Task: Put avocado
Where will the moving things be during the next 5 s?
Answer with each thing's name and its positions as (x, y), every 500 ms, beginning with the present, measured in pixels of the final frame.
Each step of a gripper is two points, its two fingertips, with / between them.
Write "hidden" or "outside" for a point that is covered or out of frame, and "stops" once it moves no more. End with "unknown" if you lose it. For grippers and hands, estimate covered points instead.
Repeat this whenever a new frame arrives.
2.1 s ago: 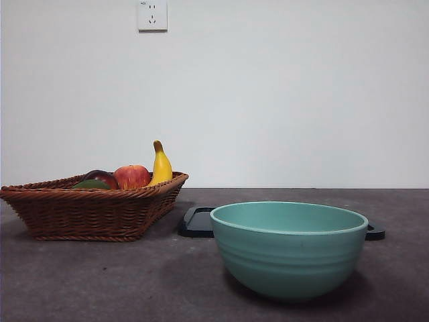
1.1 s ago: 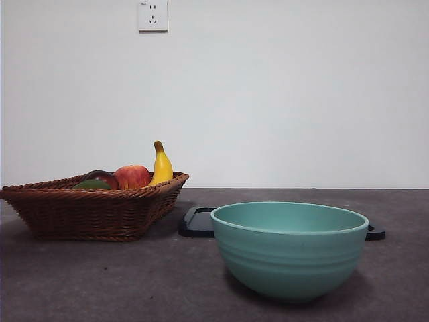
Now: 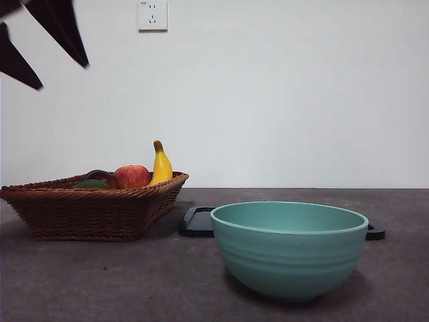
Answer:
green avocado: (91, 199) (91, 199) (91, 194) (183, 87) (267, 203) (282, 243) (288, 243) stops
left gripper: (40, 88)/(87, 66) (71, 176)/(116, 172) (80, 195)/(111, 194) (165, 88)/(210, 82) (252, 201)/(299, 204) (266, 233)/(316, 235) (259, 163)/(312, 154) (162, 35)/(196, 11) (36, 44)/(39, 41) (24, 41)/(31, 37) (24, 41)/(31, 37)
right gripper: outside outside outside outside outside outside outside outside outside (371, 60)/(414, 104) (310, 188)/(347, 199)

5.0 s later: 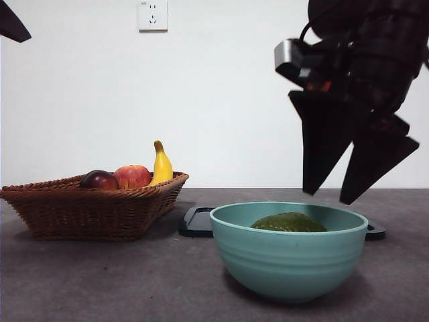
green avocado: (288, 243) (288, 243) (273, 235) (261, 158) (264, 163) (267, 197) stops
teal bowl: (288, 250) (288, 250) (273, 242) (260, 162) (264, 165) (269, 199) stops
left gripper: (24, 41)/(31, 37) (24, 41)/(31, 37) (24, 41)/(31, 37) (24, 41)/(31, 37) (24, 41)/(31, 37) (24, 41)/(31, 37) (24, 41)/(31, 37) (24, 41)/(31, 37) (26, 35)/(34, 29) (34, 16)/(42, 5) (34, 15)/(42, 6)
right gripper: (308, 193)/(345, 203) (302, 215)/(323, 220) (304, 216)/(312, 217) (291, 143)/(297, 143) (293, 152)/(297, 152) (296, 181)/(301, 181) (299, 109)/(317, 112) (331, 18)/(356, 32) (368, 32)/(387, 51) (371, 32)/(376, 36) (371, 32)/(376, 36)

